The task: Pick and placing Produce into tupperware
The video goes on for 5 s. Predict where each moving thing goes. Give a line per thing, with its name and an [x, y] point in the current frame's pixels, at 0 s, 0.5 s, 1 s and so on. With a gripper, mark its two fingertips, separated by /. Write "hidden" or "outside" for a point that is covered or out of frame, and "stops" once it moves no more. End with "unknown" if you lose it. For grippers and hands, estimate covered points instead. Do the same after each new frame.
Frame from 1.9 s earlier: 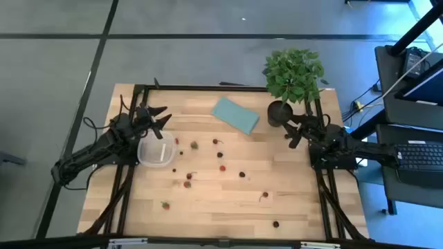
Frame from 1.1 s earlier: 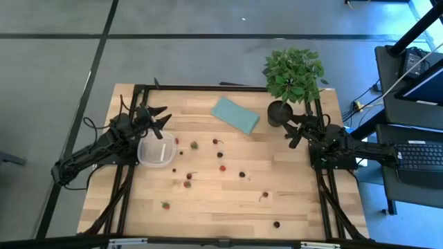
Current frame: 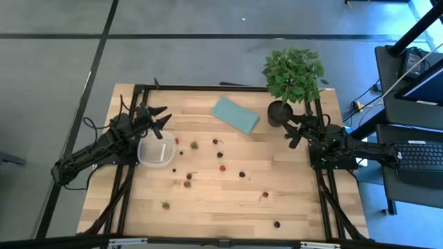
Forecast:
robot's left gripper: [168, 108]/[172, 115] [168, 108]/[172, 115] [168, 108]/[172, 115] [168, 108]/[172, 115] [169, 109]/[173, 117] [176, 114]/[178, 122] [182, 114]/[186, 120] [180, 116]/[185, 122] [180, 129]/[184, 136] [177, 134]/[180, 141] [176, 136]/[179, 143]

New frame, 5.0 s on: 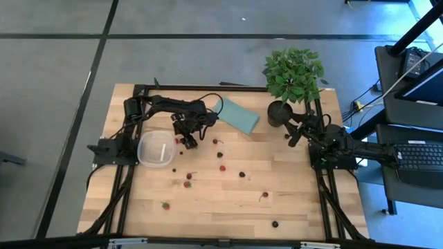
robot's left gripper: [176, 136]/[179, 143] [172, 138]/[176, 145] [172, 138]/[176, 145] [173, 140]/[175, 145] [174, 137]/[176, 141] [179, 128]/[181, 132] [174, 128]/[177, 132] [159, 145]/[162, 148] [161, 150]/[164, 153] stops

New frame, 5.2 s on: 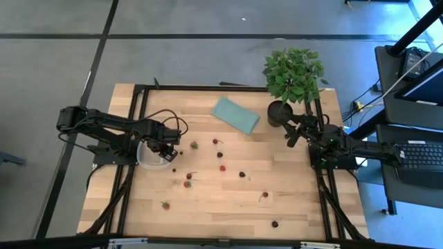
robot's left gripper: [160, 151]/[165, 154] [160, 150]/[165, 154] [163, 147]/[168, 152] [182, 143]/[183, 150] [181, 146]/[182, 152] [184, 144]/[184, 151] [184, 146]/[184, 152] [183, 146]/[184, 153] [181, 147]/[182, 154] [181, 147]/[182, 154] [178, 149]/[179, 156]

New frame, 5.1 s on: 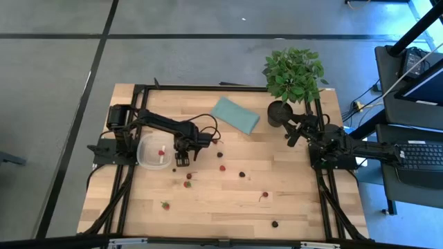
robot's left gripper: [179, 149]/[179, 156] [180, 150]/[180, 154] [180, 151]/[180, 153] [182, 145]/[182, 147] [164, 139]/[165, 140] [161, 149]/[161, 150] [160, 148]/[161, 149] [160, 147]/[162, 150] [168, 138]/[169, 145] [179, 155]/[175, 161] [179, 164]/[176, 171]

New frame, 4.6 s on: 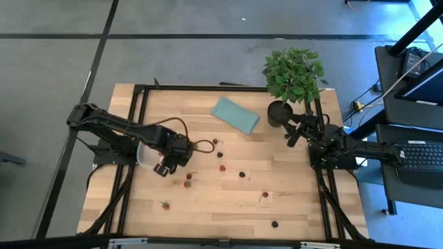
robot's left gripper: [180, 158]/[176, 164] [178, 165]/[175, 172] [176, 166]/[173, 173] [175, 168]/[172, 175] [175, 168]/[173, 175] [174, 167]/[172, 173] [174, 168]/[173, 171] [178, 168]/[177, 170] [174, 160]/[173, 162] [162, 146]/[163, 148] [154, 150]/[156, 152]

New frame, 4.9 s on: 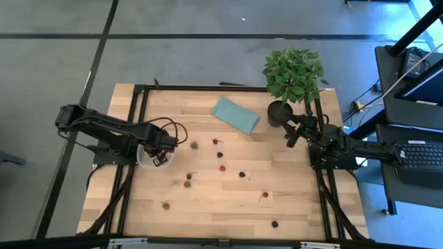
robot's left gripper: [153, 149]/[154, 151] [154, 150]/[155, 152] [153, 148]/[156, 154] [171, 148]/[174, 155] [188, 158]/[189, 165] [191, 170]/[192, 178] [190, 171]/[191, 179] [188, 172]/[189, 180] [188, 173]/[188, 178] [186, 173]/[186, 176] [178, 157]/[179, 161]

